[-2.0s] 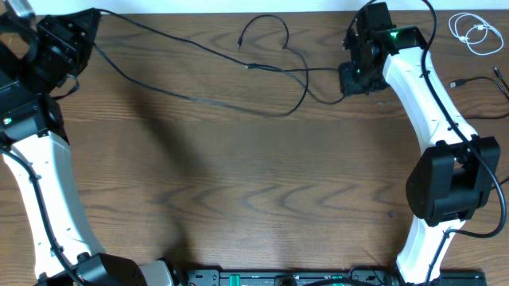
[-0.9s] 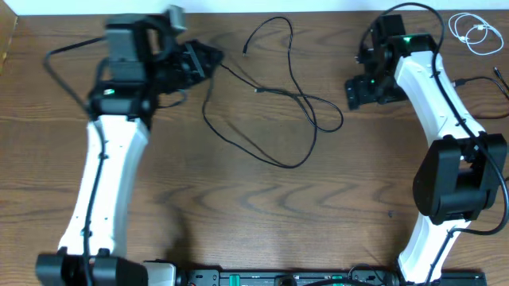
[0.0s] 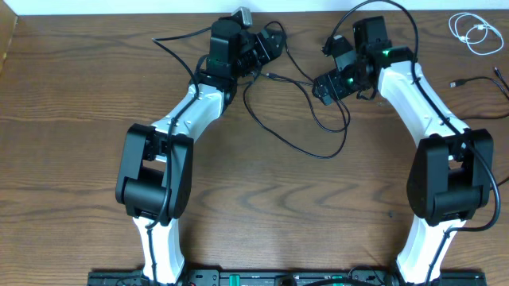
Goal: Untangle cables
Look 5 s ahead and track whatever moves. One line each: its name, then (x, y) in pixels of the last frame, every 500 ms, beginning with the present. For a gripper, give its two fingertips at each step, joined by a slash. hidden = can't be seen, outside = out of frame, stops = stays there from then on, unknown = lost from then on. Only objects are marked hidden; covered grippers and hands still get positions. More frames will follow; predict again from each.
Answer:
black usb cable: (302, 97) (299, 94) (288, 98) (286, 98) (282, 97) (278, 97) (275, 97) (272, 97) (272, 97) (274, 98) (267, 105)
robot's left gripper: (269, 44)/(285, 33) (248, 45)/(268, 36) (205, 97)/(233, 94) (173, 103)/(207, 103) (163, 105)/(183, 102) (204, 145)/(205, 145) (229, 159)/(230, 158) (228, 159)/(229, 158) (237, 137)/(238, 136) (252, 131)/(253, 130) (259, 129)/(260, 128)
robot's right gripper: (314, 92)/(343, 77) (314, 88)/(342, 73) (311, 90)/(339, 74) (307, 92)/(334, 76) (310, 80)/(335, 69) (319, 69)/(339, 65) (317, 69)/(334, 67) (313, 72)/(329, 71) (304, 79)/(320, 77) (291, 93)/(305, 92) (269, 123)/(284, 119)

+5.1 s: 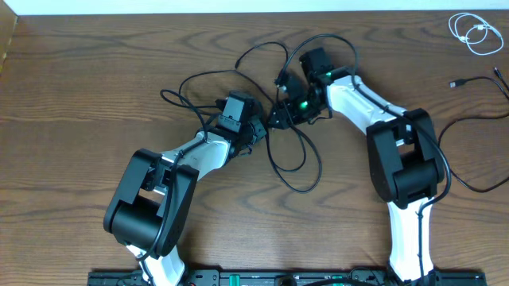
black usb cable: (266, 106) (255, 110) (244, 113) (231, 115) (226, 117) (221, 119) (220, 118) (219, 117) (214, 116) (220, 118) (252, 112)
robot's left gripper: (259, 129)/(260, 128) (255, 126)/(256, 125) (239, 118)/(240, 117) (234, 115)/(235, 114) (218, 113)/(219, 112) (206, 151)/(207, 151) (211, 157)/(212, 157) (227, 157)/(228, 156) (228, 153)/(229, 152) (219, 137)/(219, 136) (165, 105)/(165, 104)
robot's right gripper: (266, 126)/(281, 121) (258, 130)/(272, 126) (244, 133)/(259, 129) (234, 123)/(250, 122) (230, 122)/(245, 122) (228, 123)/(243, 123) (218, 125)/(233, 123) (215, 127)/(230, 123) (228, 123)/(228, 123) (232, 124)/(232, 124) (268, 115)/(268, 115)

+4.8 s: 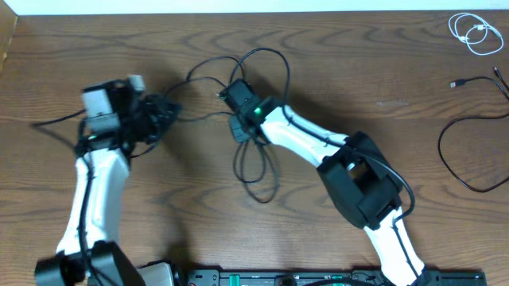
black usb cable: (229, 121) (286, 98) (462, 104) (498, 138) (497, 145) (496, 153) (495, 160) (493, 168) (493, 168) (493, 165) (494, 159)
robot's left gripper: (176, 106)/(177, 105) (165, 105)/(165, 105) (165, 106)/(165, 105) (173, 106)/(173, 105) (173, 106)/(174, 105) (163, 91)/(164, 91) (142, 92)/(174, 78) stops
robot's right gripper: (249, 126)/(249, 126) (323, 65)/(323, 65) (504, 57)/(504, 57) outside outside (475, 72)/outside (417, 75)/(463, 71) (416, 96)/(464, 92) (417, 90)/(465, 86) (382, 79)/(426, 54) (373, 130)/(419, 105)

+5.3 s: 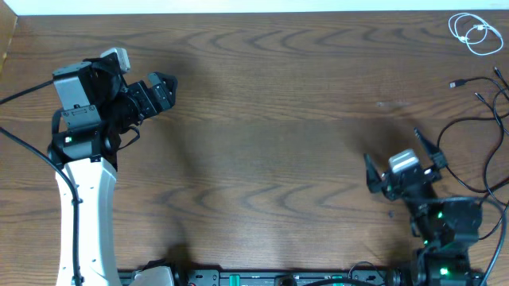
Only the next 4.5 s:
robot's left gripper: (143, 93)/(175, 80) (143, 93)/(175, 80) (143, 93)/(175, 80) (143, 93)/(175, 80) (142, 100)/(174, 85) (127, 128)/(169, 123) (152, 151)/(194, 156) (146, 161)/(188, 163) stops
robot's right gripper: (365, 154)/(409, 131) (359, 170)/(400, 150) stops

